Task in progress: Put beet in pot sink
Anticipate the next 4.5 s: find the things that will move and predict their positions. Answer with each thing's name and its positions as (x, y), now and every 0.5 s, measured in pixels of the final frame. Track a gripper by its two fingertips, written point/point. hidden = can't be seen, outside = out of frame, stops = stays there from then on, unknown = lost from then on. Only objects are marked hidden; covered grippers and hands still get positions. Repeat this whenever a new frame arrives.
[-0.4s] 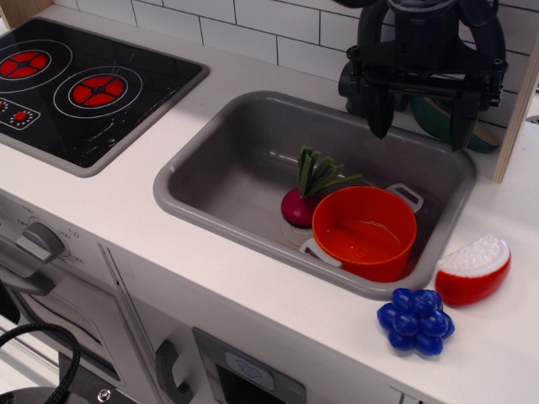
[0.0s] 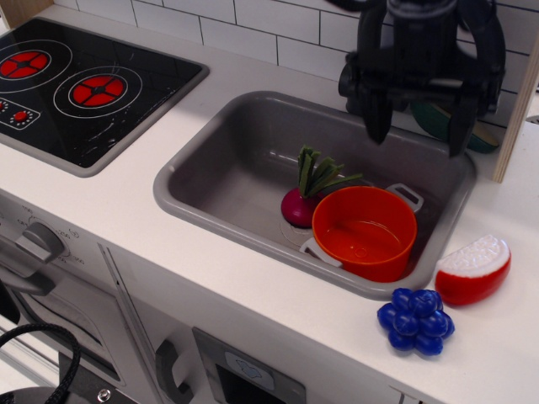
purple toy beet with green leaves: (309, 192) (309, 192) (309, 192) (309, 187) (309, 179) (308, 171) (323, 168) (360, 173) (381, 184) (378, 207)
black robot gripper: (378, 143)/(455, 157) (342, 146)/(415, 157) (307, 148)/(376, 157) (294, 150)/(352, 156) (296, 151)/(337, 156) (298, 152)/(323, 156) (313, 153)/(328, 156) (347, 153)/(363, 156) (366, 163)/(384, 166) (364, 187)/(385, 191)

